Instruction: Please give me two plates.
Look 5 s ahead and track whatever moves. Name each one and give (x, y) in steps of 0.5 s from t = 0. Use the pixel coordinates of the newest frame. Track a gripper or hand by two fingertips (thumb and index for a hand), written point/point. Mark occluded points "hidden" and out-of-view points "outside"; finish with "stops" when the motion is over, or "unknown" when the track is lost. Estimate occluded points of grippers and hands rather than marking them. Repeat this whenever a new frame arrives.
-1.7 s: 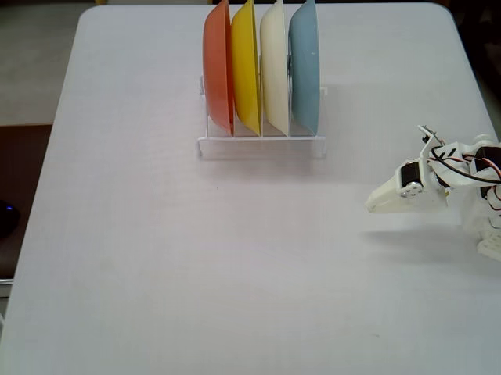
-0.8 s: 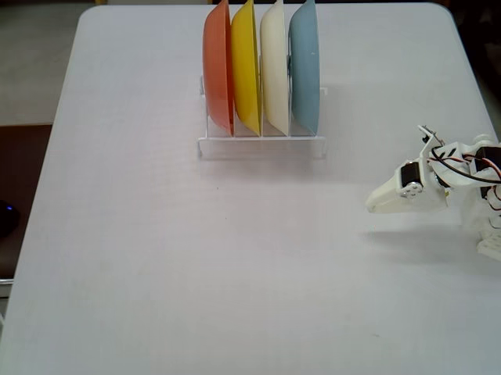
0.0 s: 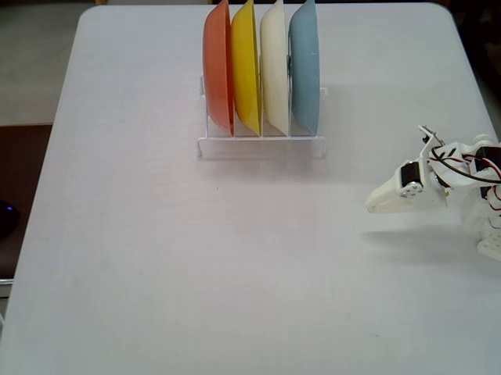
blue plate: (305, 67) (305, 67) (305, 67) (305, 67) (305, 67) (308, 67) (315, 65) (326, 52) (352, 23) (347, 19) (311, 44)
gripper: (367, 204)/(366, 203) (365, 158)/(365, 158) (342, 75)/(337, 70) (337, 55)/(314, 44) (327, 48)/(300, 38) (319, 45)/(296, 36) (323, 35)/(322, 34) (331, 4)/(330, 4) outside outside outside

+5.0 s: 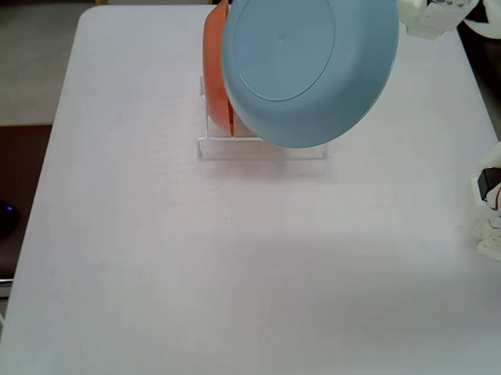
blue plate: (311, 44) (277, 67) (243, 91) (229, 104) (219, 108) (96, 221) hidden hidden hidden hidden hidden
human hand: outside outside outside (158, 166)/(114, 117) (152, 164)/(105, 119) (48, 209)/(33, 223) outside outside outside outside outside
gripper: outside outside (318, 7)/(319, 6) (312, 15)/(313, 14) (283, 38)/(303, 10) (301, 27)/outside outside (312, 16)/outside (295, 23)/outside (282, 36)/(273, 26) (289, 7)/(289, 6)

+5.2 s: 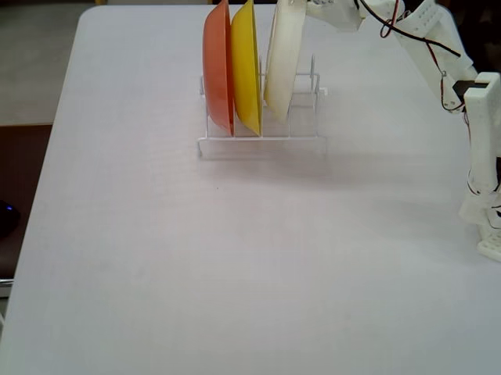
cream plate: (287, 49) (313, 4) (330, 16) (295, 34) (260, 52) (231, 67) (228, 67) (226, 77) hidden hidden hidden
human hand: outside outside outside outside outside (127, 0)/(173, 23) (150, 6)/(188, 20) (146, 29)/(179, 19) outside outside outside
gripper: outside outside outside outside outside outside outside (273, 24)/outside (311, 40)/outside (367, 89)/(369, 37) (383, 138)/(367, 94)

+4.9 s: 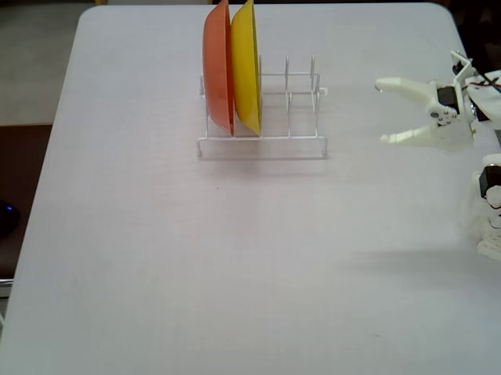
gripper: (381, 133)/(366, 88) (386, 169)/(365, 129) (377, 196)/(355, 166) (368, 208)/(367, 207) stops

